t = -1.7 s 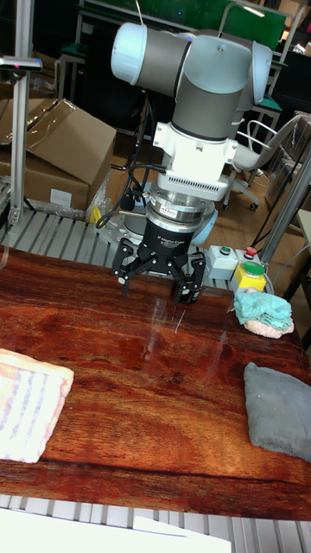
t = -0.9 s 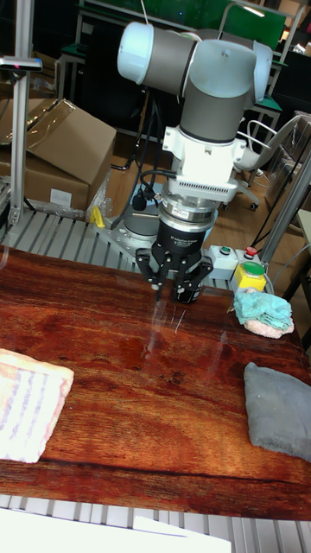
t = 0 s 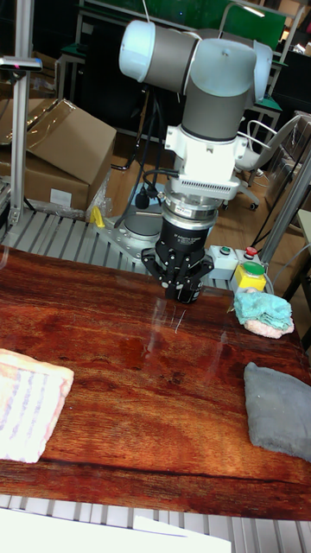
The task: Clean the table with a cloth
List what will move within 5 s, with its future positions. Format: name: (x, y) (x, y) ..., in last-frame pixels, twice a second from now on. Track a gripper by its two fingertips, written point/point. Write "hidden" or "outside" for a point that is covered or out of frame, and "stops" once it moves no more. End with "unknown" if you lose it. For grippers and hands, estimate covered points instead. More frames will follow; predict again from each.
black two-finger gripper: (167, 298)/(172, 299) (135, 310)/(139, 311) (100, 322)/(105, 323) (63, 333)/(68, 334) (26, 345)/(31, 346) (13, 361)/(26, 362) (0, 377)/(22, 378) (0, 387)/(29, 381) (0, 400)/(37, 386) (0, 407)/(32, 393) (0, 412)/(28, 398)

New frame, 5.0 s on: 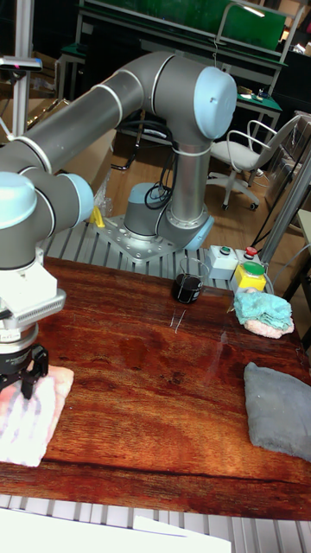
pink and white striped cloth: (19, 408) (25, 401) (28, 398) (28, 398) (29, 398) (25, 399) (24, 399) (24, 399) (24, 401) (23, 407) (22, 412)
black two-finger gripper: (0, 412)/(28, 398) (23, 401)/(42, 392) (33, 396)/(49, 389) (34, 395)/(49, 388) (35, 393)/(50, 387) (9, 403)/(40, 383) (5, 408)/(42, 379) (7, 411)/(47, 377) (7, 418)/(49, 383) (7, 429)/(48, 393) (9, 439)/(46, 403)

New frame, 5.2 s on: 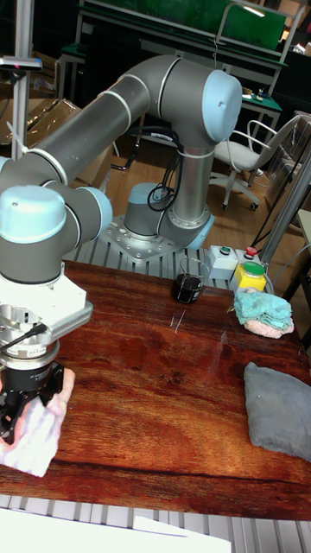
pink and white striped cloth: (21, 414) (30, 404) (39, 395) (75, 383) (98, 371) (117, 360) (142, 350) (145, 351) (132, 359) (119, 367) (119, 363)
black two-finger gripper: (10, 443)/(46, 407) (25, 425)/(49, 404) (39, 408)/(52, 401) (75, 394)/(87, 389) (94, 380)/(107, 376) (110, 366)/(123, 363) (135, 358)/(147, 356) (135, 361)/(147, 358) (116, 368)/(128, 366) (97, 376)/(110, 373) (95, 371)/(108, 369)

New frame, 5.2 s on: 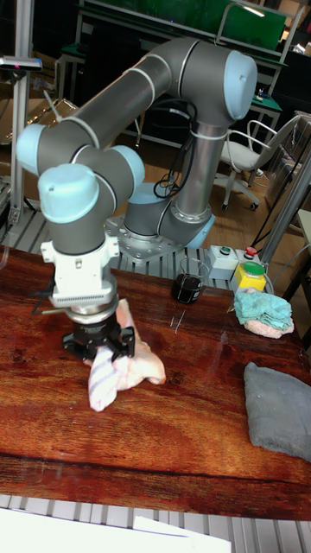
pink and white striped cloth: (121, 358) (119, 354) (117, 350) (122, 346) (139, 341) (152, 339) (152, 354) (152, 368) (146, 360) (139, 352) (180, 345)
black two-finger gripper: (99, 366)/(111, 363) (97, 362)/(109, 360) (95, 359)/(107, 357) (102, 355)/(114, 353) (122, 350)/(135, 348) (138, 349)/(150, 346) (134, 363)/(146, 360) (129, 378)/(141, 373) (125, 370)/(137, 366) (121, 363)/(133, 359) (163, 356)/(174, 350)

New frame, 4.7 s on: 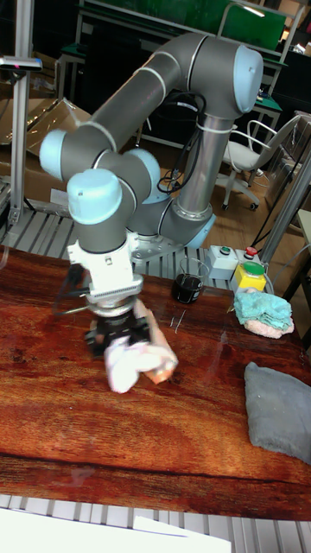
pink and white striped cloth: (137, 349) (209, 342) (220, 362) (213, 365) (205, 365) (196, 364) (188, 363) (182, 360) (176, 357) (161, 350) (146, 344)
black two-finger gripper: (120, 361)/(131, 356) (192, 352)/(203, 346) (204, 368)/(214, 362) (197, 372)/(209, 367) (184, 372)/(195, 368) (170, 372)/(181, 368) (157, 371)/(168, 367) (151, 368)/(163, 365) (145, 365)/(157, 362) (130, 362)/(141, 359) (114, 359)/(126, 356)

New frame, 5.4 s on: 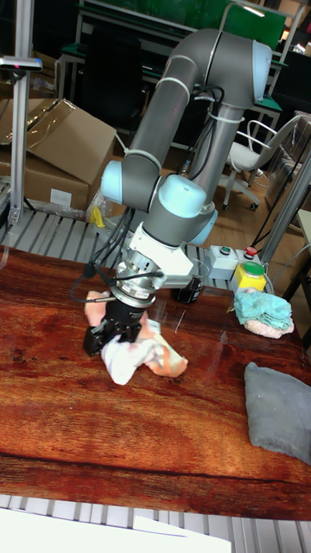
pink and white striped cloth: (133, 340) (111, 343) (90, 346) (91, 343) (107, 335) (113, 332) (111, 331) (110, 328) (108, 325) stops
black two-finger gripper: (103, 358)/(114, 354) (90, 358)/(99, 352) (77, 358)/(85, 351) (81, 348)/(90, 341) (97, 329)/(108, 325) (101, 317)/(120, 313) (97, 308)/(128, 303) (93, 296)/(123, 294) (89, 282)/(116, 285) (86, 284)/(102, 286) (83, 286)/(89, 287)

